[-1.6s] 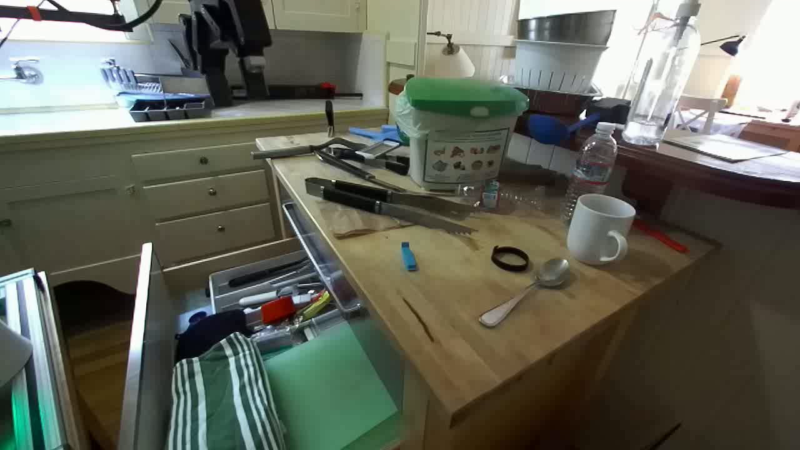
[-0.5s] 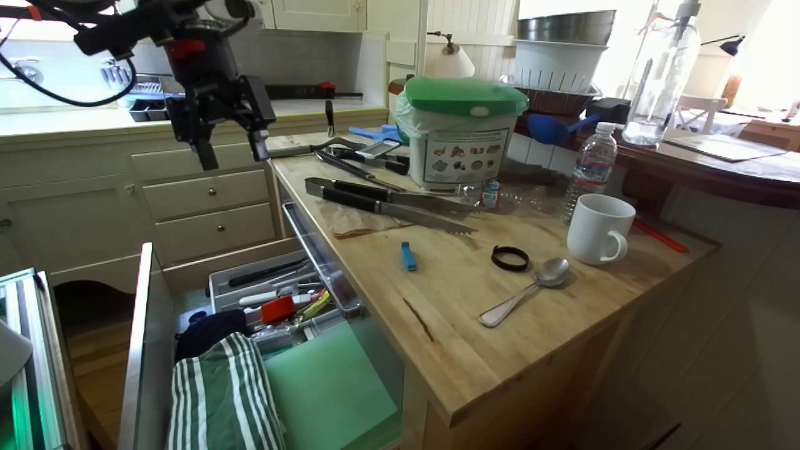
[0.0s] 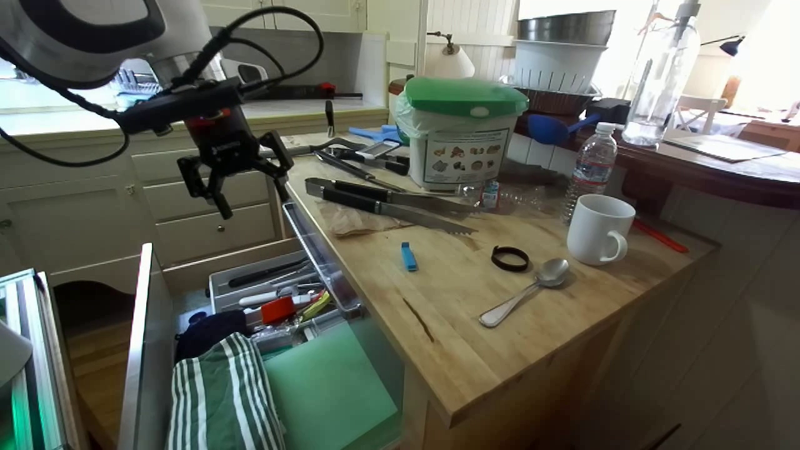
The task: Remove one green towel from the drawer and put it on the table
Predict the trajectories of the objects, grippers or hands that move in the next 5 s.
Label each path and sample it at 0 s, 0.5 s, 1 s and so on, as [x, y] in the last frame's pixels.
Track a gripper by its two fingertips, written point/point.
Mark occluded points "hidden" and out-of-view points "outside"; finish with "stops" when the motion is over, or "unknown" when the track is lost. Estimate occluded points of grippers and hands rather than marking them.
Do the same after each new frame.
green striped towel: [225, 400] [225, 400] [225, 400] [225, 400] [225, 400] [225, 400] [225, 400] [225, 400] [226, 401] [235, 399] [249, 386]
grey kitchen drawer: [256, 359] [256, 359] [256, 359] [256, 359] [256, 359] [256, 359] [256, 359] [256, 359] [256, 359] [263, 357] [273, 353]
gripper: [285, 201]/[232, 217] [295, 217]/[242, 234] [281, 231]/[228, 246] [273, 277]/[230, 277] [261, 322]/[226, 310] [267, 368]/[224, 362] [280, 350]/[235, 362] [268, 359]/[224, 377] [262, 376]/[237, 387] [256, 380]/[247, 385] [255, 345]/[248, 350]

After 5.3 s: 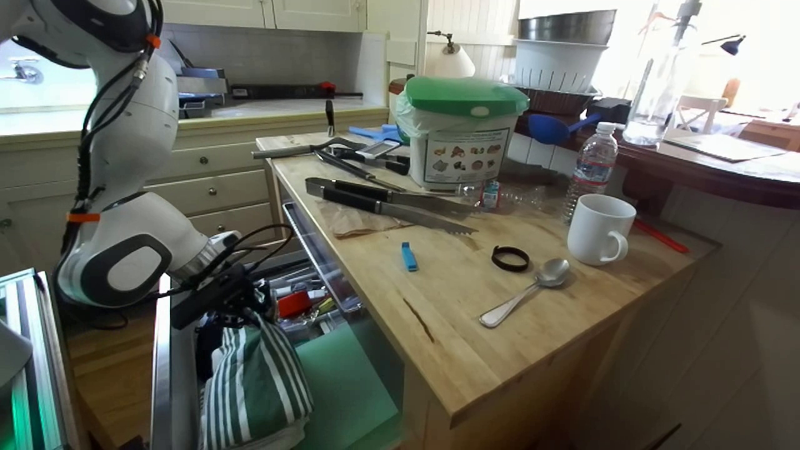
green striped towel: [256, 374] [273, 321] [296, 267] [298, 270] [298, 267] [293, 260] [275, 249] [266, 222] [269, 181] [273, 172] [340, 103]
second green striped towel: [252, 394] [257, 378] stops
gripper: [270, 324]/[264, 328] [286, 278]/[281, 282] [301, 215]/[297, 219] [300, 220]/[295, 224] [297, 220]/[292, 225] [292, 208]/[287, 213] [263, 206]/[258, 211] [267, 177]/[263, 181] [290, 133]/[286, 138] [292, 124]/[288, 129] [321, 40]/[316, 46]

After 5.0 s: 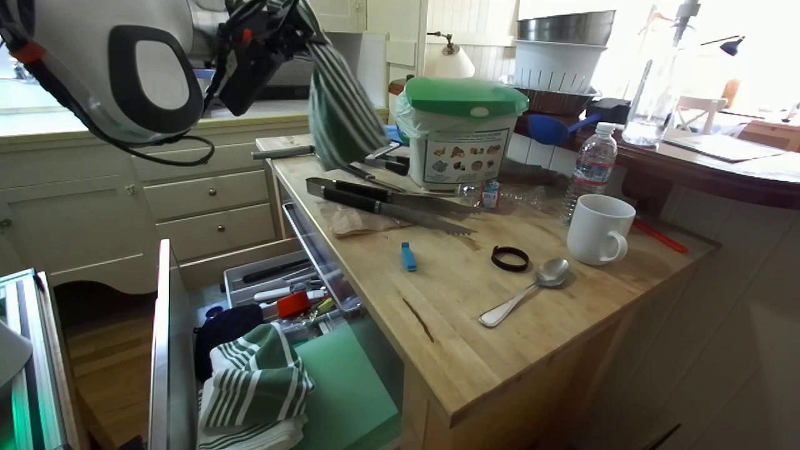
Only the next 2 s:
green striped towel: [340, 103] [384, 92] [429, 81] [417, 120] [434, 153]
gripper: [321, 40]/[316, 46] outside outside/[424, 1] [430, 74]/[425, 74] [463, 116]/[453, 112]

